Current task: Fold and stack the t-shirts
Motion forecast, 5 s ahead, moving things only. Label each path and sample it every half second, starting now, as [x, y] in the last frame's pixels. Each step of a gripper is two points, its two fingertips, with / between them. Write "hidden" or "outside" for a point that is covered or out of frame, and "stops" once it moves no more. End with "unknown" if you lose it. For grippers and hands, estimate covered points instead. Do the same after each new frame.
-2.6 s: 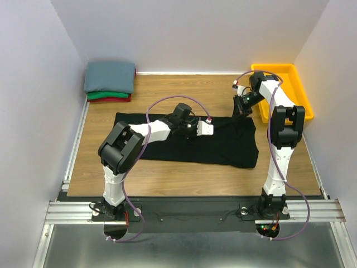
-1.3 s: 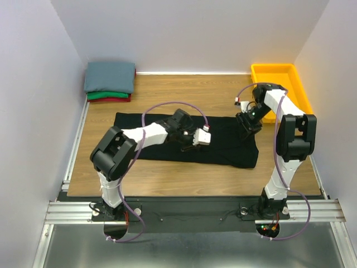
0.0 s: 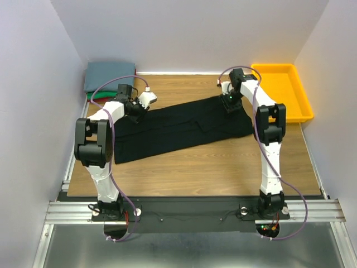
black t-shirt: [181, 129] [181, 127] [182, 125] [182, 125] [182, 124] [181, 123] [179, 124] [179, 125] [181, 139] [181, 139] [180, 135]
left gripper: [136, 122]/[139, 119] [134, 130]/[139, 127] [133, 141]/[138, 137] [132, 143]/[138, 139] [133, 144]/[138, 139] [136, 141]/[141, 137] [143, 132]/[148, 128] [146, 135]/[150, 131] [153, 158]/[157, 155] [154, 158]/[158, 155] [154, 152]/[158, 149]
right gripper: [228, 112]/[232, 111] [232, 110]/[237, 109] [244, 112]/[249, 111] [247, 115]/[252, 113] [248, 114]/[250, 113] [243, 106]/[246, 106] [236, 100]/[240, 99] [236, 91]/[242, 89] [233, 104]/[237, 103] [225, 103]/[228, 102] [216, 99]/[219, 98]

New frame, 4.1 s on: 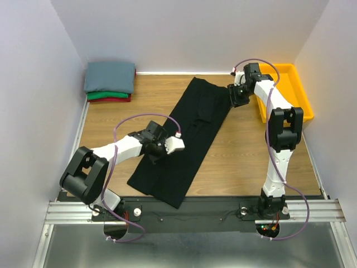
black t-shirt: [182, 142] [181, 138] [180, 134] [181, 133] [184, 134] [186, 135] [181, 130] stops
left gripper: [154, 162]/[158, 159] [154, 157]/[158, 154] [153, 151]/[158, 148] [157, 151]/[161, 148] [162, 154]/[166, 151] [166, 156]/[170, 153] [161, 148]/[166, 145] [162, 150]/[168, 147] [158, 155]/[167, 150] [152, 166]/[159, 159] [152, 176]/[154, 169]
right gripper: [232, 107]/[236, 106] [223, 102]/[227, 102] [214, 98]/[217, 98] [211, 101]/[214, 100] [212, 108]/[216, 107] [209, 112]/[213, 111] [203, 107]/[207, 106] [202, 107]/[207, 106] [206, 116]/[214, 117] [204, 153]/[212, 156] [196, 182]/[203, 185]

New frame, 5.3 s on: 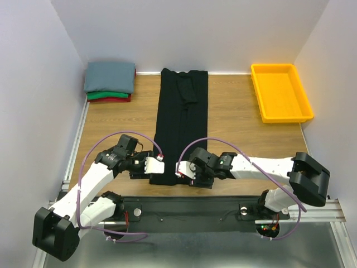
black t-shirt: [181, 129] [181, 129] [181, 129] [181, 129] [182, 129] [185, 129] [186, 128] [187, 121] [187, 117] [187, 114] [187, 112]
left gripper: [152, 178]/[153, 170] [152, 177]/[153, 173] [155, 189]/[157, 185] [158, 187]/[160, 183] [159, 185]/[161, 182] [160, 181]/[162, 178] [160, 179]/[161, 176] [161, 159]/[163, 156] [162, 140]/[163, 137] [162, 126]/[163, 123] [162, 119]/[164, 115]
right gripper: [193, 184]/[201, 186] [195, 183]/[199, 184] [195, 181]/[199, 183] [195, 181]/[199, 183] [199, 181]/[202, 183] [205, 182]/[208, 183] [207, 179]/[210, 180] [209, 156]/[212, 158] [209, 134]/[211, 135] [206, 120]/[209, 121] [202, 115]/[207, 118]

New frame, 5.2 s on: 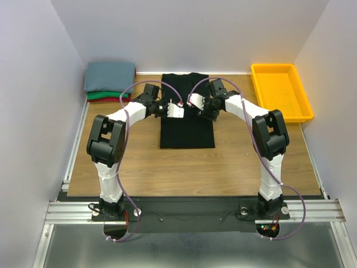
black t-shirt: [187, 112] [187, 112] [187, 112] [187, 113] [187, 114] [187, 126] [192, 142] [194, 142] [194, 139] [192, 148] [192, 164]
left gripper: [162, 117]/[165, 112] [158, 125]/[160, 118] [163, 148]/[164, 141] [165, 154]/[166, 148] [164, 151]/[165, 149] [163, 162]/[165, 159] [163, 176]/[164, 173] [164, 147]/[166, 145] [164, 127]/[167, 125] [163, 139]/[165, 137] [161, 151]/[166, 148]
right gripper: [200, 115]/[207, 118] [211, 122]/[219, 128] [206, 141]/[214, 146] [206, 147]/[212, 150] [209, 147]/[212, 149] [216, 149]/[219, 151] [222, 161]/[225, 163] [222, 142]/[225, 144] [221, 128]/[224, 129] [220, 138]/[223, 139] [215, 142]/[221, 142]

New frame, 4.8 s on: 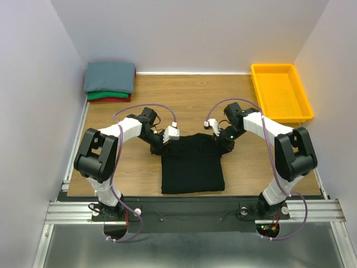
black t-shirt: [192, 164] [192, 164] [192, 164] [192, 164] [191, 163] [191, 159] [188, 150] stops
left gripper: [161, 154]/[164, 152] [162, 146]/[170, 142] [175, 153]/[185, 151] [178, 155]/[187, 153] [178, 152]/[183, 150] [177, 143]/[181, 142] [178, 132]/[182, 131] [178, 134]/[182, 132] [177, 136]/[187, 133] [166, 150]/[174, 148] [172, 154]/[180, 155]
right gripper: [221, 151]/[224, 152] [207, 129]/[216, 126] [197, 129]/[205, 127] [192, 130]/[200, 128] [192, 131]/[199, 129] [196, 128]/[201, 127] [197, 127]/[202, 126] [199, 116]/[206, 116] [216, 116]/[226, 113] [205, 149]/[214, 145] [213, 150]/[220, 146]

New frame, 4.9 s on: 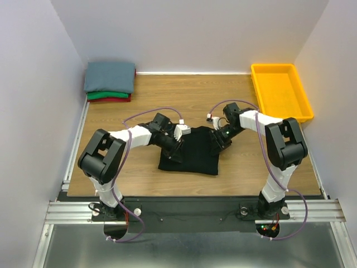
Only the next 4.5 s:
black t-shirt: [190, 150] [190, 150] [190, 150] [190, 150] [190, 149] [189, 145] [190, 146] [195, 158] [199, 165] [199, 165]
left gripper: [174, 161]/[182, 162] [166, 129]/[175, 129] [165, 129]/[172, 127] [166, 130]/[170, 128] [166, 128]/[169, 126] [167, 123]/[169, 122] [168, 126]/[171, 124] [168, 141]/[171, 139] [167, 145]/[172, 145] [173, 137]/[183, 139]
right gripper: [213, 155]/[219, 150] [214, 131]/[223, 128] [213, 129]/[221, 128] [215, 132]/[220, 131] [216, 130]/[219, 129] [216, 128]/[219, 127] [217, 131]/[220, 130] [219, 139]/[222, 138] [218, 138]/[224, 136] [209, 125]/[218, 123]

